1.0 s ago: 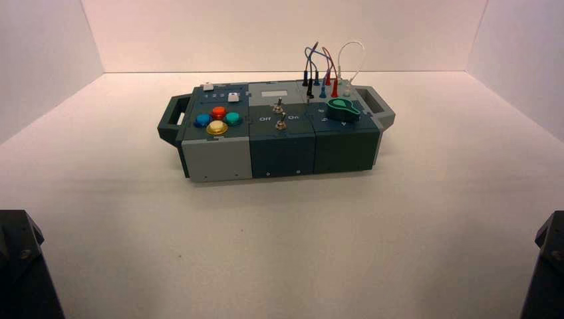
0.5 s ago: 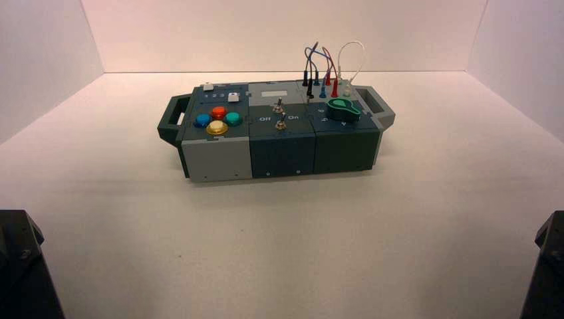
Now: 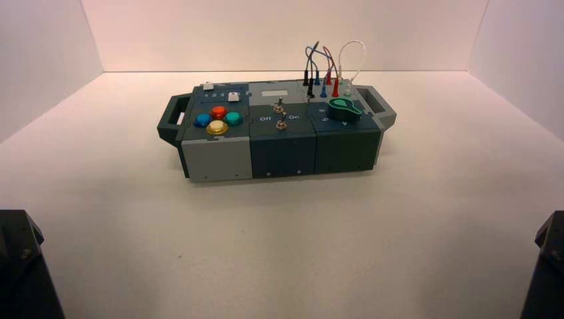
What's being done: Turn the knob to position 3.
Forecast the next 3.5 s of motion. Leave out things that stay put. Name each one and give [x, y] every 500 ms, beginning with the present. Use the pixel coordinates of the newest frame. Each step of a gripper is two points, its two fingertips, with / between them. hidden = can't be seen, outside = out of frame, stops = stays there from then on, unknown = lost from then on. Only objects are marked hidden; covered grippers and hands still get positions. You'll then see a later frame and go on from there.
left gripper: outside outside [146, 20]/[152, 16] [189, 58]/[196, 54] [209, 72]/[215, 68] [214, 74]/[220, 71] [214, 71]/[221, 68] [215, 70]/[221, 66]
right gripper: outside outside [438, 8]/[442, 11] [392, 60]/[397, 63] [360, 99]/[366, 102] [351, 115]/[357, 118] [354, 116]/[360, 118] [358, 116]/[364, 118]

